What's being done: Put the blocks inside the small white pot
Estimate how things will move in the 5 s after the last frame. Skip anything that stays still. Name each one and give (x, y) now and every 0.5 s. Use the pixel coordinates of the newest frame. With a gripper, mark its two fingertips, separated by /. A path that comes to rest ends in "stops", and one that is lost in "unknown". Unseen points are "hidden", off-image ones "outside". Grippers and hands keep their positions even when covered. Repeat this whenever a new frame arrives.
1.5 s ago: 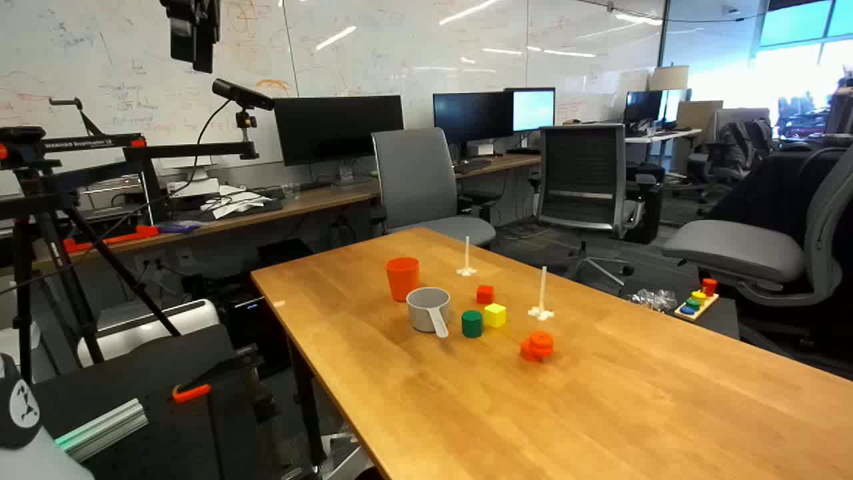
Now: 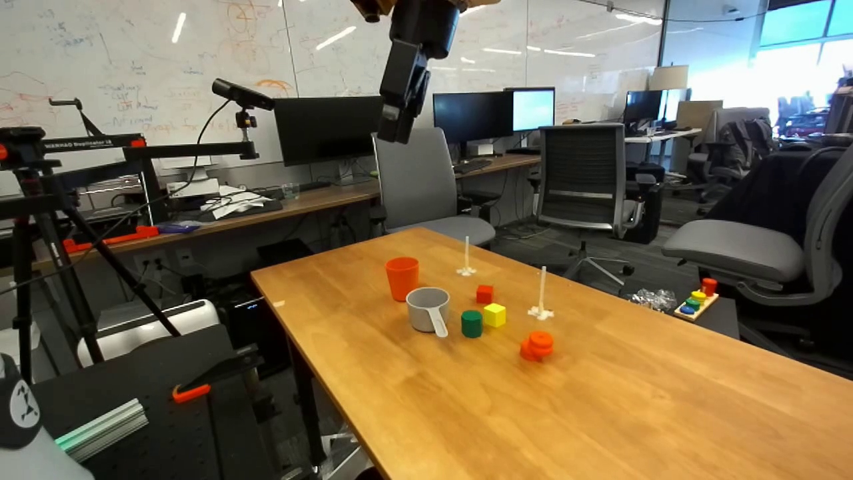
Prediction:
gripper: (388, 141)/(400, 144) (413, 175)/(422, 172) (455, 236)/(459, 230) (459, 253)/(464, 246) (462, 282)/(468, 274) (467, 321)/(474, 311) (478, 309)/(483, 299) (472, 298)/(478, 287) (469, 309)/(476, 298) (470, 317)/(479, 305) (462, 326)/(472, 314)

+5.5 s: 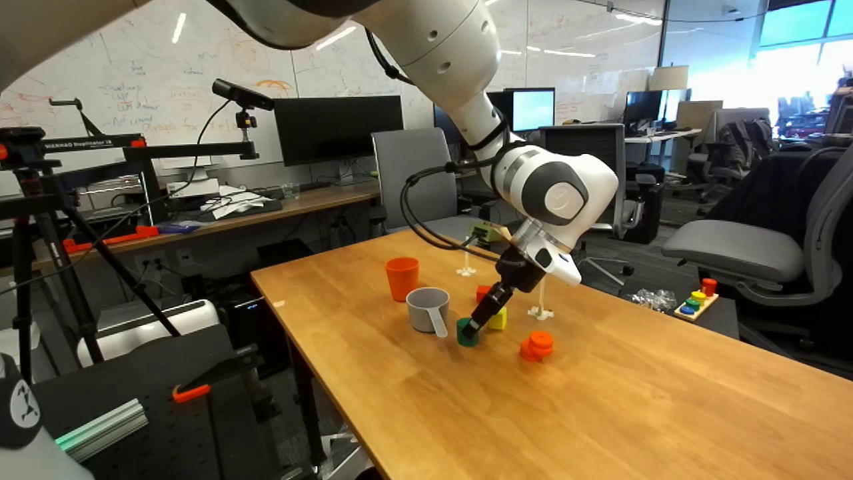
green cylinder block: (468, 332) (477, 317) (461, 245) (449, 268) (437, 290) (428, 309) stops
gripper: (466, 338)/(473, 331) (478, 324)/(484, 317) (462, 250)/(467, 243) (416, 251)/(423, 245) (417, 269)/(425, 263) (422, 275)/(434, 263) (444, 278)/(457, 265) (482, 280)/(491, 267) (483, 291)/(491, 278) (491, 299)/(501, 288) (497, 309)/(506, 298)

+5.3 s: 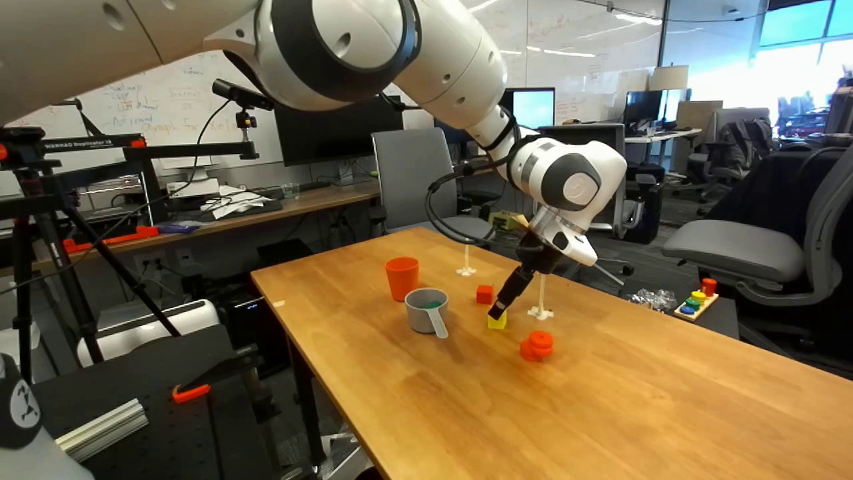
yellow cube block: (497, 317) (498, 316) (503, 295) (488, 245) (446, 256) (420, 277) (421, 293) (422, 301) stops
gripper: (494, 318)/(503, 307) (495, 325)/(500, 318) (501, 304)/(505, 299) (487, 251)/(491, 247) (445, 266)/(449, 261) (418, 287)/(423, 282) (414, 289)/(426, 279) (437, 287)/(452, 274) (460, 277)/(469, 264) (481, 284)/(486, 280) (484, 285)/(488, 279)

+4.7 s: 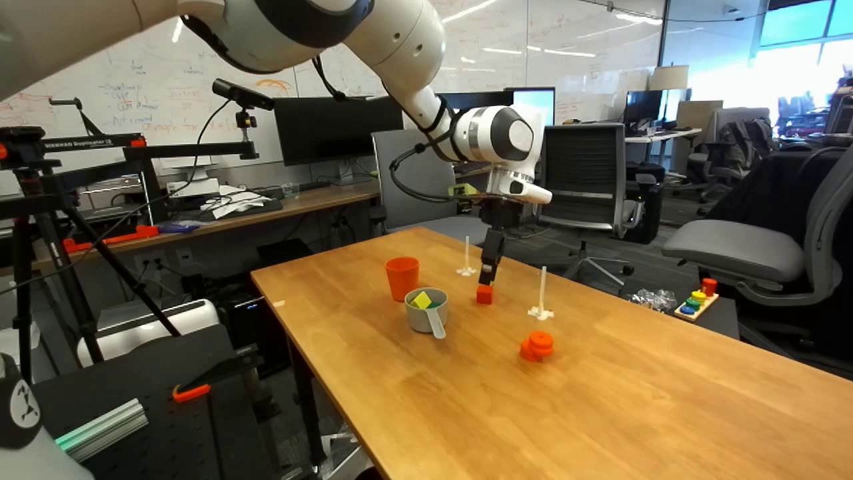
red cube block: (485, 295) (485, 295) (485, 295) (481, 291) (469, 281) (457, 270) (438, 262) (418, 272) (419, 285) (428, 284) (428, 299)
gripper: (485, 285)/(490, 282) (480, 286)/(484, 279) (482, 299)/(486, 290) (485, 303)/(486, 297) (485, 292)/(486, 288) (462, 277)/(463, 273) (438, 268)/(439, 266) (412, 281)/(414, 279) (417, 291)/(419, 288) (426, 289)/(427, 284) (422, 296)/(424, 287)

